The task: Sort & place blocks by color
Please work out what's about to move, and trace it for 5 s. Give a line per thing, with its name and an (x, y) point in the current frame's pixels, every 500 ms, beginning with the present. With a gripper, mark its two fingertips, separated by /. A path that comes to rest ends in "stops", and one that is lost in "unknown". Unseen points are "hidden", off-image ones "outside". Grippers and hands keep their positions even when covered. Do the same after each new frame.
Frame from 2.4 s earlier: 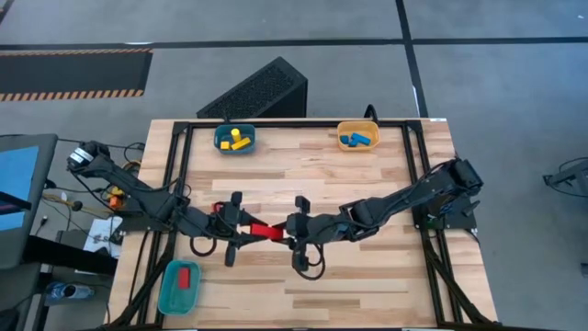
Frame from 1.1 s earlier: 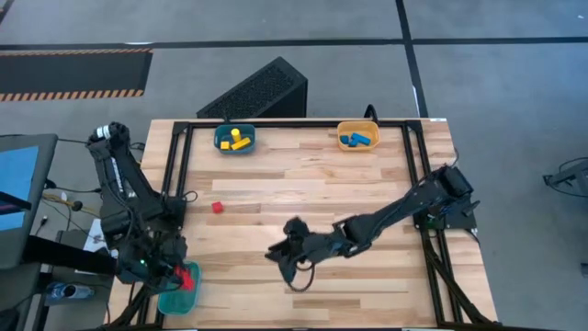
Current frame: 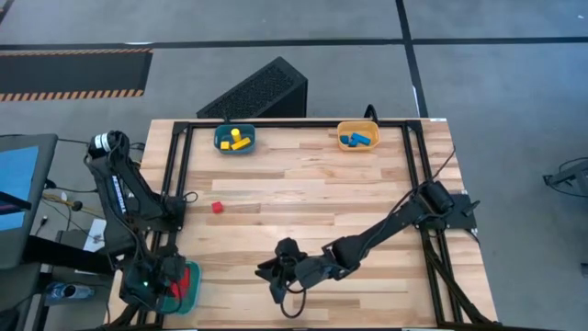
robot's left gripper: (177, 285)/(174, 295) (181, 268)/(181, 278) (200, 238)/(201, 244) (199, 214)/(202, 219) (196, 201)/(199, 207) (197, 199)/(201, 204) (199, 203)/(203, 209) (198, 200)/(205, 206) (204, 190)/(216, 196) (201, 197)/(213, 204) (204, 199)/(215, 207)
robot's right gripper: (255, 273)/(258, 266) (245, 255)/(251, 248) (234, 236)/(239, 227) (219, 221)/(224, 205) (217, 213)/(219, 196) (219, 218)/(216, 201) (218, 218)/(216, 201) (230, 210)/(228, 196) (257, 186)/(256, 180) (283, 185)/(284, 183) (286, 192)/(286, 192)

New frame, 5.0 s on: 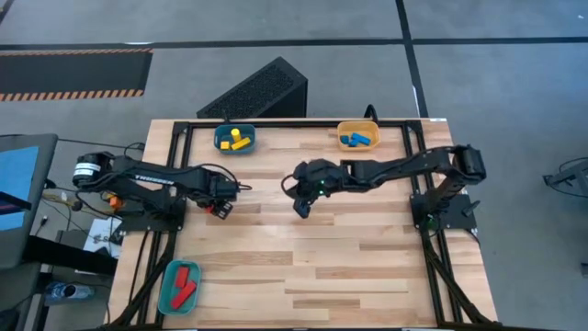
small red cube: (210, 207) hidden hidden (215, 234) (190, 271) (180, 288) hidden hidden (179, 291) stops
robot's left gripper: (204, 199)/(215, 207) (206, 206)/(213, 211) (223, 206)/(226, 211) (216, 229)/(217, 236) (190, 265)/(189, 273) (183, 281)/(182, 292) (192, 277)/(192, 291) (234, 221)/(237, 232) (254, 155)/(258, 164) (265, 154)/(265, 155) (244, 158)/(244, 158)
robot's right gripper: (286, 192)/(286, 192) (284, 205)/(284, 204) (281, 208)/(281, 208) (279, 215)/(279, 215) (282, 221)/(282, 220) (284, 229)/(285, 228) (292, 238)/(293, 237) (299, 201)/(299, 201) (351, 171)/(351, 170) (362, 165)/(362, 164) (366, 165)/(366, 165)

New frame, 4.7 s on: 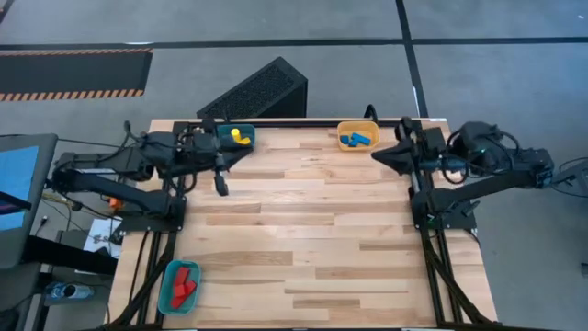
robot's left gripper: (253, 147)/(253, 147) (236, 149)/(236, 149) (229, 160)/(229, 160) (227, 163)/(227, 163) (215, 164)/(215, 164) (216, 170)/(216, 170) (224, 175)/(224, 175) (227, 180)/(227, 180) stops
robot's right gripper: (373, 158)/(373, 157) (348, 171)/(348, 170) (359, 159)/(359, 158) (356, 177)/(356, 176) (374, 189)/(374, 188) (380, 187)/(380, 187) (373, 192)/(373, 191) (374, 190)/(374, 189) (374, 188)/(374, 187) (373, 189)/(373, 188) (369, 194)/(369, 193)

